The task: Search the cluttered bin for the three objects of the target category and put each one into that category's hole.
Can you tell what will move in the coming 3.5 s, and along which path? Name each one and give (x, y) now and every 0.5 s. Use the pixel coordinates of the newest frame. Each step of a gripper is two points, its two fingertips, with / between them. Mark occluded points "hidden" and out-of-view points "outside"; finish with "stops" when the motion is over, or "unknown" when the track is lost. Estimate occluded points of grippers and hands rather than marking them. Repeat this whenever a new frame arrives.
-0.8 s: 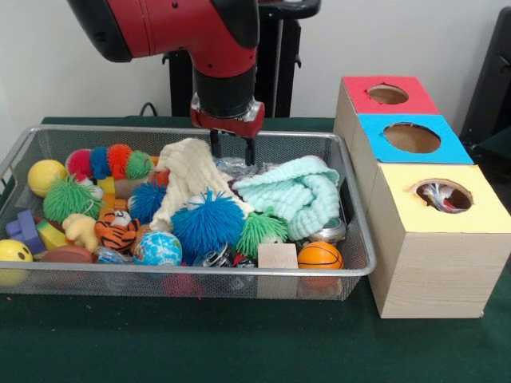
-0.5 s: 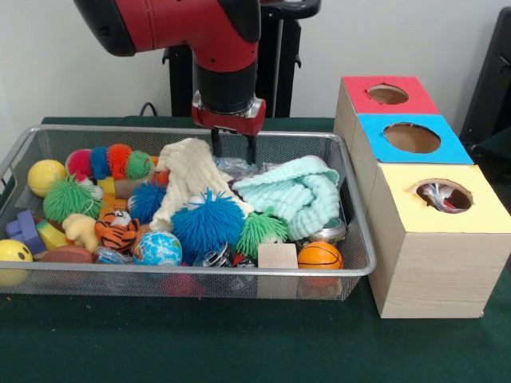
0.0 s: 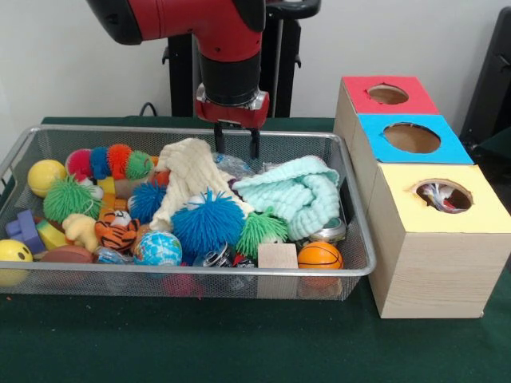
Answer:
crumpled blue plastic wrapper: (233, 166) (232, 166) (232, 166) (232, 166) (232, 166) (231, 167) (228, 172) (228, 178)
gripper: (247, 156)/(223, 152) (246, 151)/(221, 147) (236, 154)/(236, 154) (239, 157)/(239, 157) (250, 158)/(225, 155) (245, 162)/(220, 158) (239, 184)/(215, 179) (239, 190)/(215, 185)

